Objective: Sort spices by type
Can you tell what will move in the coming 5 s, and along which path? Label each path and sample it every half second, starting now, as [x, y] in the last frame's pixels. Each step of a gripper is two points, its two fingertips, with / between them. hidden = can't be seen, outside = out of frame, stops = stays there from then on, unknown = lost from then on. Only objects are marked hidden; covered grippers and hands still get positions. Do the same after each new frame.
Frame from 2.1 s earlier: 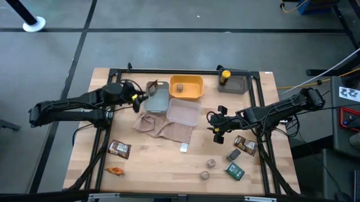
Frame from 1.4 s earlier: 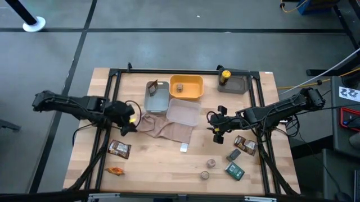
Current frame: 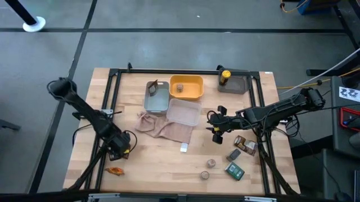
brown spice packet with white label: [119, 150] [120, 151] [129, 150] [138, 148] [148, 146] [157, 143] [164, 139] [165, 135] stops
robot's left gripper: [116, 147]/[117, 152] [117, 148]/[118, 153] [125, 146]/[125, 147] [136, 148]/[136, 148] [145, 145]/[145, 145] [155, 144]/[155, 144] [162, 139]/[162, 139] [165, 135]/[165, 135] stops
robot's right gripper: [206, 128]/[207, 123] [206, 128]/[207, 123] [206, 128]/[207, 123] [203, 128]/[204, 123] [191, 136]/[191, 130] [181, 142]/[180, 136] [178, 143]/[177, 137] [176, 139]/[174, 133] [175, 135]/[174, 129] [174, 134]/[173, 129] [173, 133]/[173, 133]

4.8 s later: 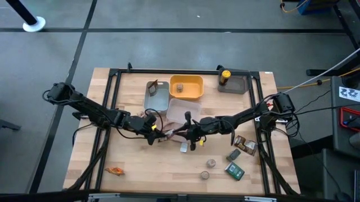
brown spice packet with white label: [165, 135] [165, 135] [166, 133] [168, 127] [168, 126] [169, 125] [169, 124] [167, 120] [161, 101] [159, 90] hidden
robot's left gripper: [166, 135]/[166, 135] [166, 135]/[166, 135] [166, 133]/[166, 135] [166, 124]/[168, 131] [169, 117]/[171, 123] [172, 117]/[175, 124] [175, 120]/[175, 120] [172, 119]/[173, 119] [164, 96]/[164, 97] [162, 91]/[162, 91] [163, 87]/[163, 87]
robot's right gripper: [173, 134]/[173, 132] [173, 133]/[173, 133] [174, 131]/[174, 131] [175, 121]/[175, 121] [175, 118]/[175, 118] [175, 118]/[175, 118] [175, 119]/[175, 118] [174, 121]/[175, 117] [179, 115]/[181, 108] [181, 116]/[183, 109] [182, 117]/[184, 110]

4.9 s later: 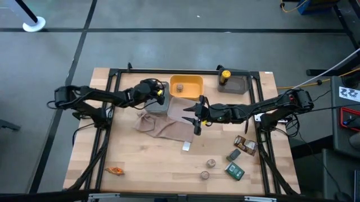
robot's left gripper: [163, 87]/[163, 87] [163, 87]/[164, 87] [161, 87]/[164, 89] [162, 84]/[165, 86] [162, 88]/[165, 92] [154, 115]/[155, 119] [146, 142]/[144, 146] [135, 157]/[133, 160] [134, 159]/[132, 162] [121, 165]/[122, 171] [111, 169]/[111, 175]

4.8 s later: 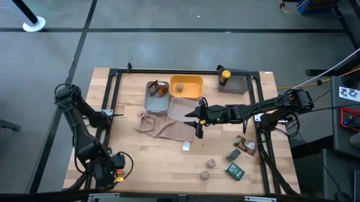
robot's left gripper: [111, 172]/[112, 178] [112, 169]/[113, 175] [116, 169]/[116, 175] [119, 168]/[118, 174] [119, 170]/[119, 171] [126, 166]/[126, 166] [145, 136]/[145, 136] [154, 102]/[154, 102] [155, 98]/[155, 99] [154, 99]/[154, 100] [154, 96]/[155, 99]
robot's right gripper: [184, 122]/[185, 116] [184, 122]/[185, 116] [184, 122]/[185, 116] [184, 122]/[185, 116] [184, 121]/[185, 115] [190, 118]/[191, 112] [196, 118]/[197, 112] stops

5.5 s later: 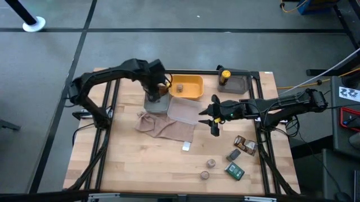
small round spice jar: [211, 163] [211, 163] [211, 163] [211, 163] [211, 163] [211, 163] [211, 163] hidden [209, 162] [201, 152] [189, 131]
robot's left gripper: [155, 87]/[157, 91] [157, 90]/[158, 95] [171, 106]/[171, 111] [173, 115]/[173, 120] [174, 121]/[174, 126] stops
robot's right gripper: [199, 121]/[199, 115] [203, 134]/[202, 128] [213, 155]/[210, 148] [218, 164]/[215, 157] [215, 165]/[212, 158] [212, 166]/[210, 158] [213, 168]/[210, 157] [212, 170]/[209, 159] [211, 168]/[209, 160] [201, 156]/[200, 149] [187, 136]/[187, 129]

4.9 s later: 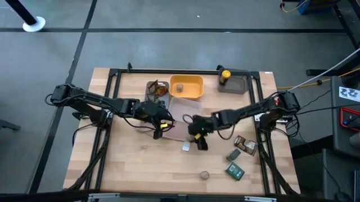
small round spice jar: [191, 138] [185, 106] [190, 87] [190, 89] stops
robot's left gripper: [175, 121]/[174, 126] [174, 118]/[173, 124] [173, 118]/[172, 123] [173, 119]/[172, 124] [173, 119]/[172, 124] [173, 119]/[172, 124] [172, 119]/[172, 124] [172, 119]/[172, 124] [174, 122]/[173, 127] [173, 127]/[172, 133] [173, 127]/[172, 132]
robot's right gripper: [190, 142]/[189, 135] [183, 106]/[184, 99] [190, 88]/[192, 82] [189, 92]/[191, 87] [188, 93]/[191, 87] [191, 92]/[194, 85] [200, 98]/[203, 91] [208, 129]/[208, 119] [223, 161]/[218, 151] [236, 163]/[231, 154] [241, 158]/[236, 149]

